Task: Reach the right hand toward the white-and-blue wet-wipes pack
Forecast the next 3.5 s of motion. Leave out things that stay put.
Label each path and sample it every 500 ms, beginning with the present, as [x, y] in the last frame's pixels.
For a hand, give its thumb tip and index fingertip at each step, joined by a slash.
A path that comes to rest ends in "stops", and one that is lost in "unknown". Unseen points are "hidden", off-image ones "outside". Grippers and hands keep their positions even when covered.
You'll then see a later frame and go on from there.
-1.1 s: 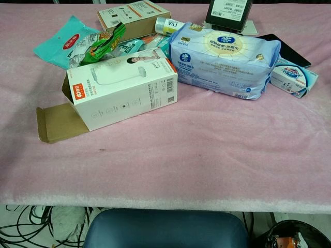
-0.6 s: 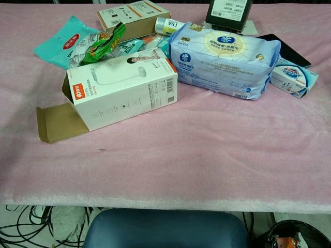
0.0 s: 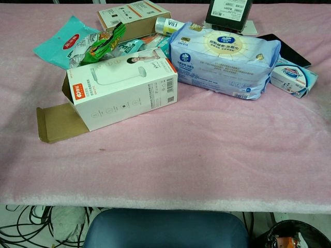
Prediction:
white-and-blue wet-wipes pack: [223, 61] [223, 61] [223, 61] [223, 61] [220, 63] [245, 38] [301, 8] [330, 3]
five-fingered robot hand: outside outside [271, 60]/[290, 20] [248, 67]/[234, 10] [238, 81]/[213, 27] [262, 43]/[245, 13] [300, 3]/[284, 0] outside

